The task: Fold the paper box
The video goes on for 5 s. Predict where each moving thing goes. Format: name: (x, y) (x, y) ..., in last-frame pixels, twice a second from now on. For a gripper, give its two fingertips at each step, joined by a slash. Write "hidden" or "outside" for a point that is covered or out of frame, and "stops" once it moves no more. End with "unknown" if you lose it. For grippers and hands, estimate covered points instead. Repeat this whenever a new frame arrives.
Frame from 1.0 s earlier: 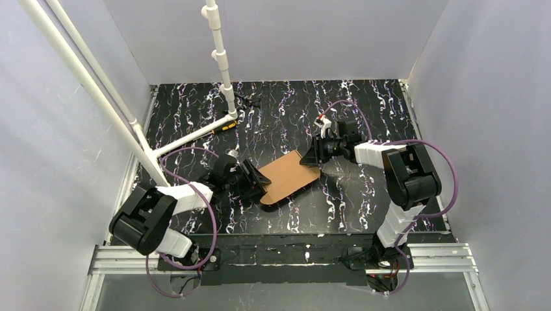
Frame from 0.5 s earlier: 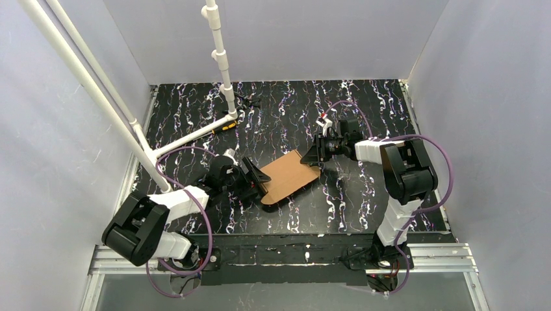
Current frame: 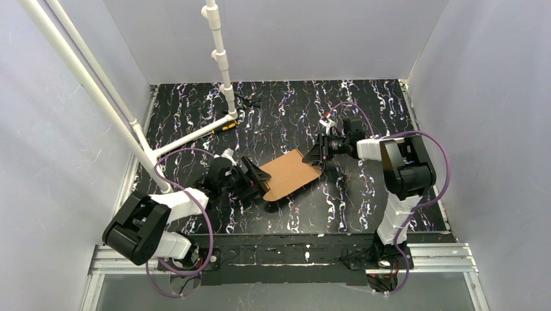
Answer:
brown cardboard box: (290, 175) (290, 175) (291, 174) (290, 174) (271, 158) (245, 154) (248, 157) (256, 162) (260, 168) (265, 174) (269, 178)
robot's left gripper: (258, 188)/(270, 176) (264, 183)/(272, 169) (270, 177)/(273, 168) (269, 176)/(273, 168) (245, 147)/(257, 145) (232, 140)/(246, 146) (255, 145)/(264, 154) (260, 154)/(270, 164) (267, 166)/(287, 180) (263, 171)/(285, 180) (233, 187)/(240, 185)
robot's right gripper: (304, 159)/(305, 159) (303, 159)/(305, 160) (304, 159)/(306, 159) (309, 154)/(316, 152) (321, 145)/(330, 135) (321, 145)/(330, 135) (321, 146)/(330, 136) (322, 148)/(331, 139) (322, 149)/(331, 139) (322, 149)/(331, 140) (276, 155)/(279, 150)

